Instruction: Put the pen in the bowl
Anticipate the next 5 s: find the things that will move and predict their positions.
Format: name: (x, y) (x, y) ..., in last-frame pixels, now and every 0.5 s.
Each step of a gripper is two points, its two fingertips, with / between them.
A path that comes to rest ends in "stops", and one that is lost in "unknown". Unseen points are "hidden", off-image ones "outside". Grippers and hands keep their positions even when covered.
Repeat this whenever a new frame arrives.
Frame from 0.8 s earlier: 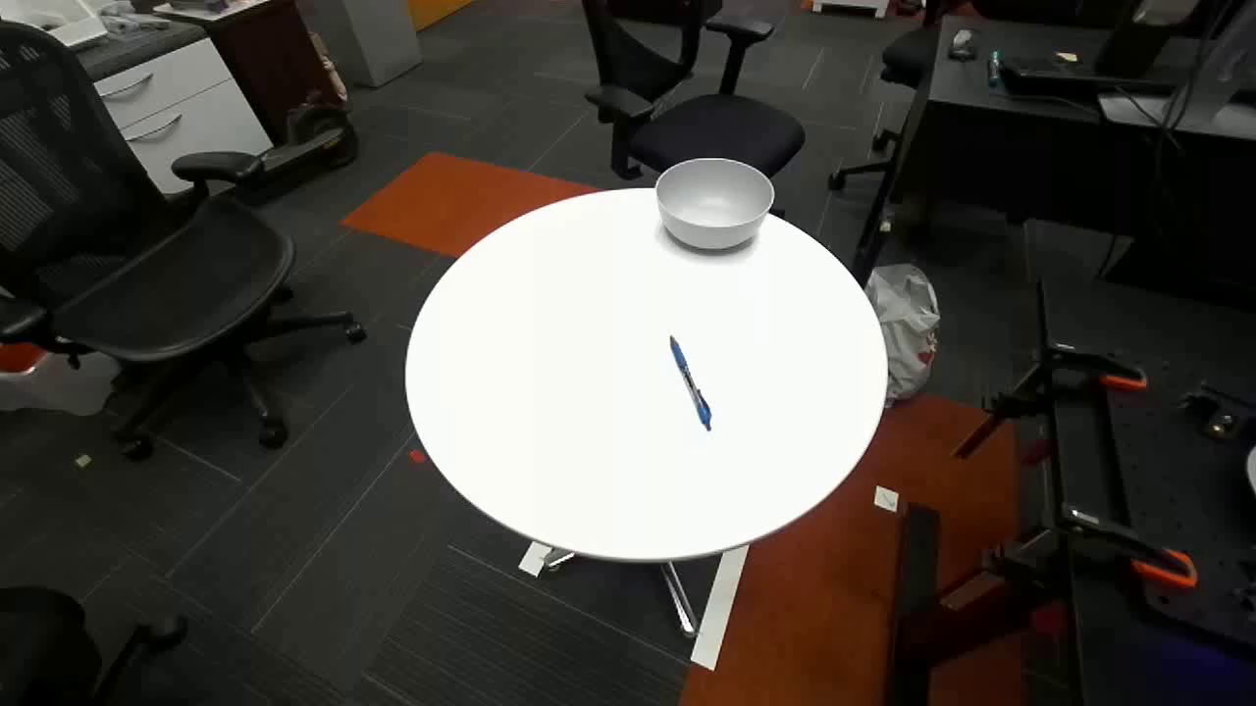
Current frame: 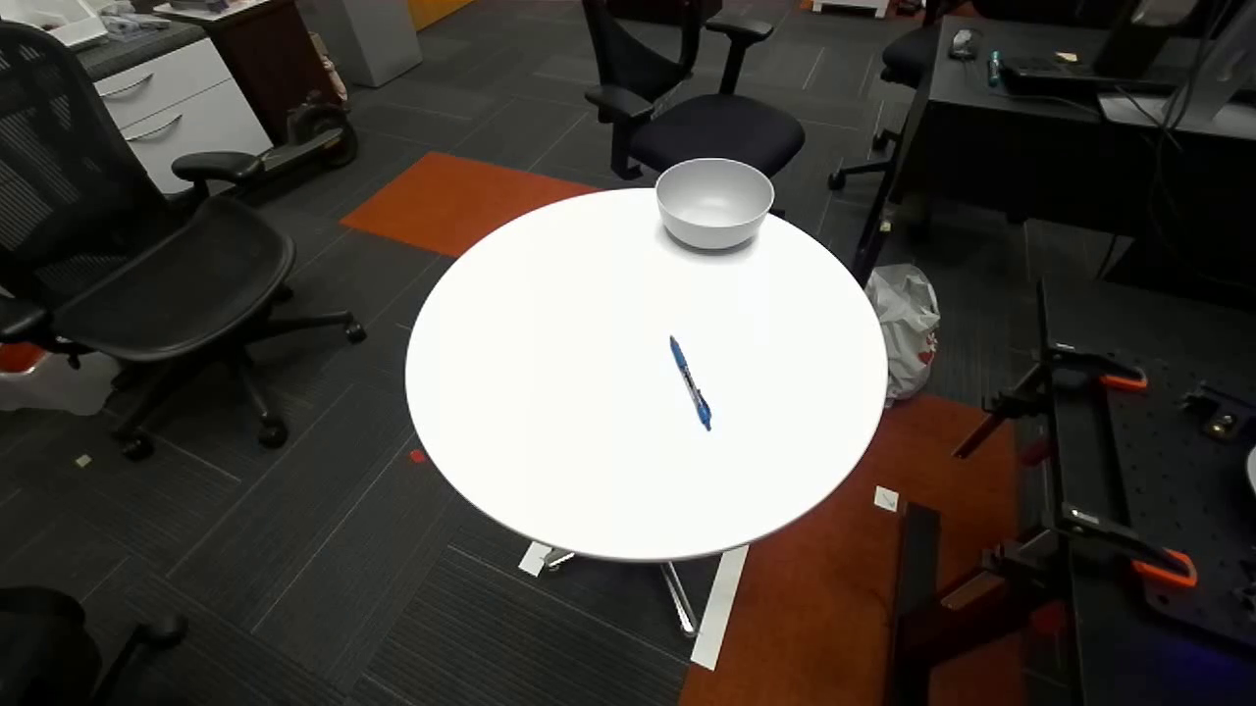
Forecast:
gripper: (1088, 18)/(1109, 68) (1006, 90)/(972, 134) (877, 191)/(801, 224) (829, 284)/(745, 310) (797, 328)/(718, 354) (758, 334)/(683, 357) (736, 342)/(664, 363) (729, 346)/(659, 367) (726, 346)/(658, 367) (724, 350)/(659, 369) (701, 358)/(673, 366)

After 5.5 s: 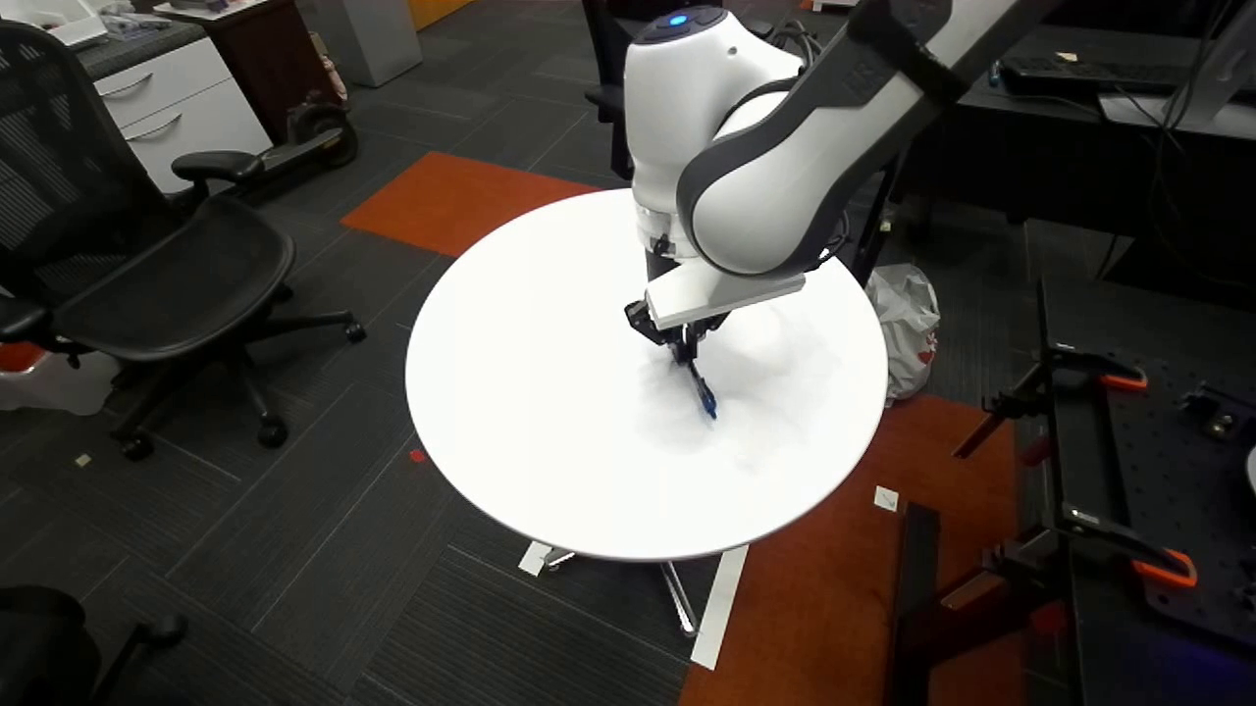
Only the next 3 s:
blue pen: (693, 373) (715, 255) (735, 169) (739, 147) (718, 159) (713, 200) (708, 208)
gripper: (689, 352)/(680, 355) (693, 236)/(683, 238) (736, 142)/(726, 144) (736, 126)/(726, 128) (717, 142)/(708, 144) (714, 148)/(681, 154) (723, 141)/(663, 152)

